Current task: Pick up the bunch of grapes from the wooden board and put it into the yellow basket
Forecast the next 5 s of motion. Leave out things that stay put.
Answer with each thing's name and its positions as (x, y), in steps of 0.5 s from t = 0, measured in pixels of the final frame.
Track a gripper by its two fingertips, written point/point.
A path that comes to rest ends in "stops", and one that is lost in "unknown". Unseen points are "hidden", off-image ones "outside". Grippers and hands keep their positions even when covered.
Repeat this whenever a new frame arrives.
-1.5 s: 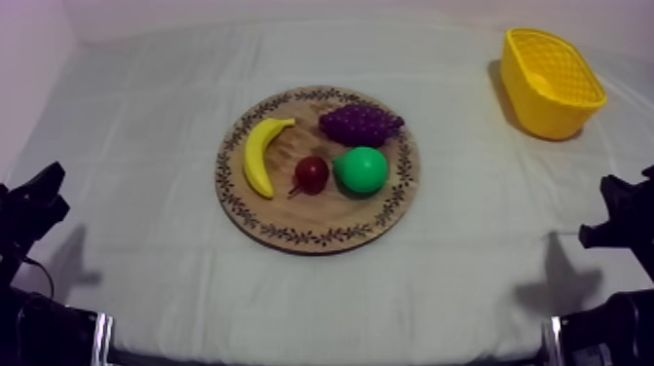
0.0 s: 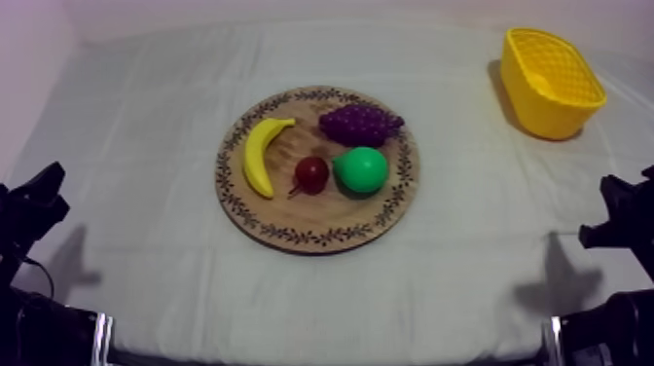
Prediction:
robot's right gripper: (612, 190)/(612, 189) (611, 190)/(612, 189) (606, 190)/(607, 190) (609, 169)/(610, 169) (612, 115)/(613, 115) (586, 48)/(587, 48) outside outside outside outside (396, 19)/(397, 18)

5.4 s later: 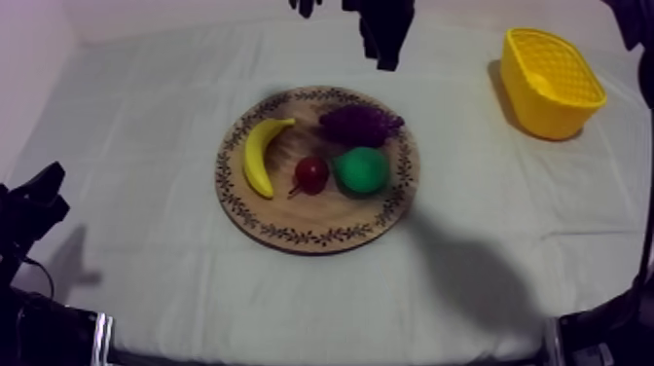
purple bunch of grapes: (360, 125) (360, 125) (360, 125) (360, 125) (358, 124) (357, 124) (379, 68) (401, 12) (460, 0) hidden (572, 5)
robot's right gripper: (379, 51)/(380, 46) (369, 87)/(379, 52) (367, 93)/(379, 48) (365, 116)/(375, 74) (364, 139)/(373, 99) (364, 141)/(372, 109) (370, 107)/(379, 76) (404, 40)/(420, 10) outside outside outside

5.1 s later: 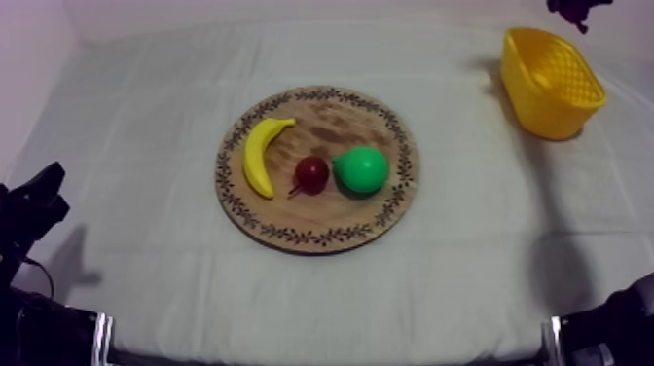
purple bunch of grapes: (572, 5) (561, 54) (557, 71) (551, 78) (547, 85) stops
robot's right gripper: (557, 6)/(591, 4) (547, 60)/(580, 58) (543, 77)/(576, 74) (538, 70)/(580, 66) (561, 52)/(598, 51) (585, 49)/(616, 50) (599, 82)/(628, 82) (603, 141)/(628, 138) (604, 177)/(616, 175) (609, 187)/(610, 187) (611, 186)/(613, 186)

